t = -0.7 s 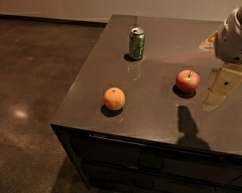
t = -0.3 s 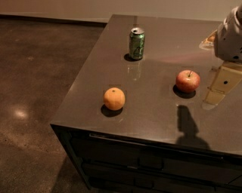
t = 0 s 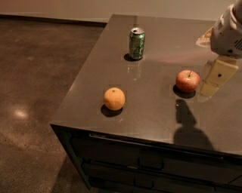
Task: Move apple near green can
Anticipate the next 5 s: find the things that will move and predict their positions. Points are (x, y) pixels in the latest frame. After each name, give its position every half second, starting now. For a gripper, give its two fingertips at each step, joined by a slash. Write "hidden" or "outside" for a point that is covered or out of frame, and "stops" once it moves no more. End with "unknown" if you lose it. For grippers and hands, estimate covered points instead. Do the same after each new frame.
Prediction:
red apple: (188, 81) (188, 81) (188, 81) (188, 81) (188, 81) (188, 81) (188, 81) (188, 80) (186, 74) (178, 68) (163, 60)
robot gripper: (202, 99)/(198, 43) (190, 88)/(190, 41) (180, 83)/(183, 43) (174, 83)/(178, 47) (177, 86)/(180, 51) (179, 91)/(181, 56) (181, 96)/(181, 60) (182, 91)/(183, 66) (180, 84)/(181, 64) (172, 76)/(174, 57) (157, 68)/(159, 49)

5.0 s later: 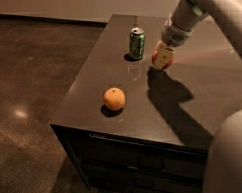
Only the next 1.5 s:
red apple: (163, 60) (154, 57) (152, 56) (152, 56)
robot gripper: (157, 68)/(159, 49) (148, 65)/(151, 47) (145, 64)/(149, 46) (146, 65)/(149, 46)

